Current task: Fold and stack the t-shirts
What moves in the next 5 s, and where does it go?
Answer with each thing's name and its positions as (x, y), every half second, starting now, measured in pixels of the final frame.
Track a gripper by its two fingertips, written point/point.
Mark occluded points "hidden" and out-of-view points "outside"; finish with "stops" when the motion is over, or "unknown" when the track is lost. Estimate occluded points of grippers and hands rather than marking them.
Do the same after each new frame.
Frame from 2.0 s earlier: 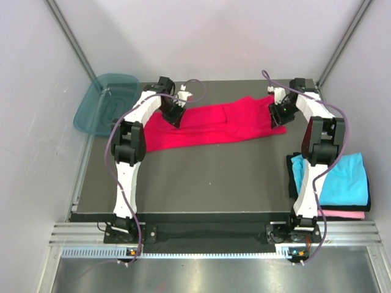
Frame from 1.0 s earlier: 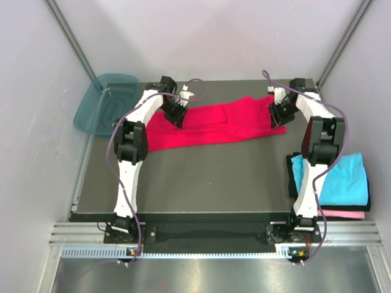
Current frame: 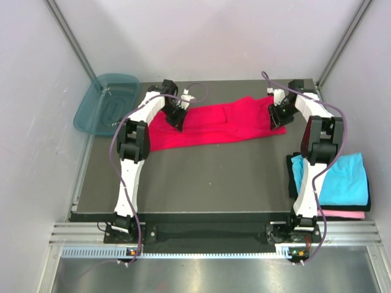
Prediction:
robot's left gripper: (181, 132)/(182, 132) (181, 128)/(181, 128) (179, 124)/(180, 125) (171, 118)/(173, 119) (164, 140)/(166, 141) (158, 149)/(161, 151) (155, 149)/(157, 151) (154, 149)/(156, 150) (154, 149)/(156, 150) (150, 141)/(152, 144) (148, 147)/(150, 152)
robot's right gripper: (271, 130)/(277, 127) (271, 130)/(277, 127) (271, 129)/(276, 127) (270, 118)/(276, 115) (264, 108)/(271, 105) (257, 112)/(264, 109) (259, 113)/(264, 111) (261, 116)/(263, 116) (263, 116)/(264, 115) (264, 113)/(270, 111) (266, 111)/(272, 109)

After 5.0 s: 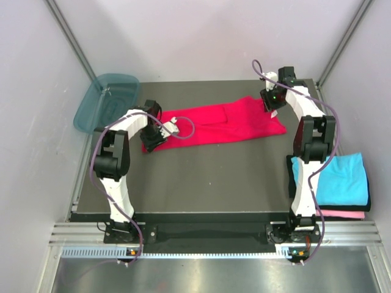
red t-shirt: (216, 125) (216, 125) (215, 133) (212, 138) (210, 142) (207, 146) (209, 144) (212, 145) stops
robot's left gripper: (148, 147)/(151, 152) (149, 152)/(149, 152) (153, 172)/(153, 172) (155, 181)/(155, 181) (168, 192)/(168, 192) (195, 199)/(195, 199) (220, 197)/(220, 197) (231, 190)/(232, 194) (194, 120)/(200, 123) (170, 155)/(179, 153) (170, 192)/(179, 187)
robot's right gripper: (266, 112)/(272, 109) (268, 113)/(274, 110) (267, 111)/(273, 109) (265, 118)/(266, 117) (259, 112)/(259, 112) (239, 98)/(239, 98) (229, 87)/(229, 87) (230, 78)/(240, 72) (249, 59)/(266, 55) (233, 162)/(244, 164) (230, 195)/(240, 199)

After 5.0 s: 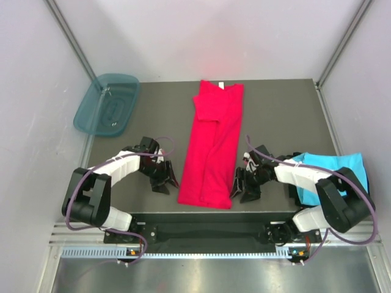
red t-shirt: (213, 145) (213, 145) (213, 145) (213, 141) (215, 128) (216, 124) stops
robot's left gripper: (170, 193)/(179, 188) (178, 195)/(183, 191) (180, 197)/(183, 196) (181, 184)/(181, 184) (185, 155)/(185, 155) (190, 137)/(190, 137) (191, 126)/(191, 126) (181, 121)/(190, 120) (178, 150)/(187, 146) (183, 157)/(191, 151) (187, 155)/(192, 151)
robot's right gripper: (230, 197)/(240, 201) (224, 201)/(231, 204) (225, 201)/(229, 203) (230, 194)/(230, 194) (236, 164)/(236, 164) (240, 148)/(240, 148) (238, 133)/(238, 133) (237, 131)/(246, 134) (239, 160)/(247, 165) (232, 157)/(238, 162) (231, 157)/(236, 161)

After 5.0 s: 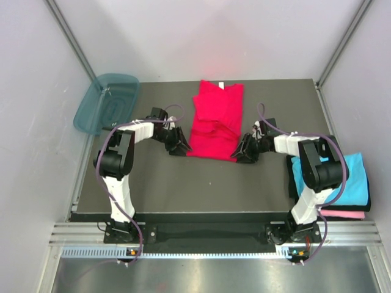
red t-shirt: (216, 121) (216, 121) (217, 121) (216, 130) (216, 131) (216, 123) (216, 121) stops
robot's left gripper: (187, 155)/(192, 151) (192, 155)/(192, 155) (190, 146)/(190, 146) (187, 154)/(187, 154) (187, 154)/(187, 154) (190, 125)/(190, 125) (196, 99)/(196, 99) (186, 94)/(197, 93) (197, 108)/(203, 106) (203, 130)/(208, 126) (204, 133)/(209, 129)
robot's right gripper: (231, 157)/(236, 161) (231, 160)/(231, 160) (238, 152)/(238, 152) (242, 162)/(242, 162) (243, 165)/(243, 165) (239, 136)/(239, 136) (240, 107)/(240, 107) (237, 100)/(245, 103) (240, 113)/(249, 118) (237, 119)/(244, 125) (230, 117)/(236, 123)

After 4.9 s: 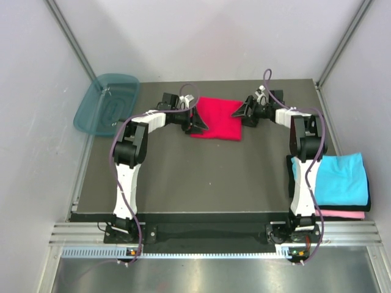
red t-shirt: (217, 118) (218, 120) (225, 127) (245, 142) (271, 162) (295, 168) (311, 169) (320, 171) (326, 171) stops
robot's left gripper: (203, 133)/(208, 129) (205, 132)/(210, 129) (189, 106)/(196, 105) (178, 103)/(183, 102) (176, 104)/(181, 103) (176, 105)/(181, 104) (179, 105)/(184, 104) (180, 104)/(185, 102) (181, 104)/(186, 103) (181, 105)/(187, 104) (173, 100)/(183, 101)
robot's right gripper: (231, 117)/(237, 123) (227, 122)/(229, 124) (234, 128)/(235, 128) (252, 137)/(253, 137) (277, 158)/(278, 157) (300, 166)/(301, 166) (317, 169)/(319, 168) (342, 173)/(344, 173) (350, 172)/(352, 172) (355, 166)/(369, 166) (311, 134)/(339, 125)

